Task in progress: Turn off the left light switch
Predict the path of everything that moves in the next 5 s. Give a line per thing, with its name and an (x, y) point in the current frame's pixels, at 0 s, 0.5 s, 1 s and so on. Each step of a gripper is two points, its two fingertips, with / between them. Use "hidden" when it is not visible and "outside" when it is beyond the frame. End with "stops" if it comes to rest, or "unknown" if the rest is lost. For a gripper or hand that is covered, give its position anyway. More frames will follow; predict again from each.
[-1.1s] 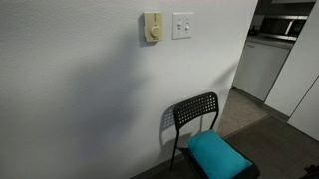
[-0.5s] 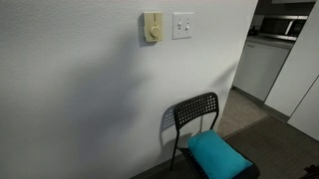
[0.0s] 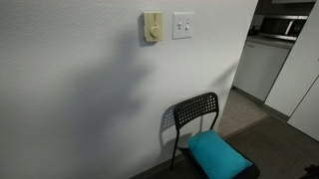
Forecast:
gripper: outside (281, 50)/(267, 53) (272, 46)/(258, 51) (267, 44)/(255, 51) (241, 40)/(234, 51) (235, 41)/(229, 53) (231, 36)/(226, 50) (212, 11)/(210, 29) (193, 11)/(196, 30) (189, 14)/(195, 32) (189, 17)/(195, 34)

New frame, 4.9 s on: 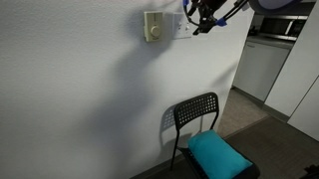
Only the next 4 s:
gripper: (189, 16)/(195, 33) (190, 19)/(197, 37) (188, 29)/(194, 46) (182, 30)/(188, 46) (179, 22)/(184, 38) (178, 23)/(184, 39) (179, 28)/(184, 43) (179, 28)/(184, 43) (185, 30)/(191, 45)

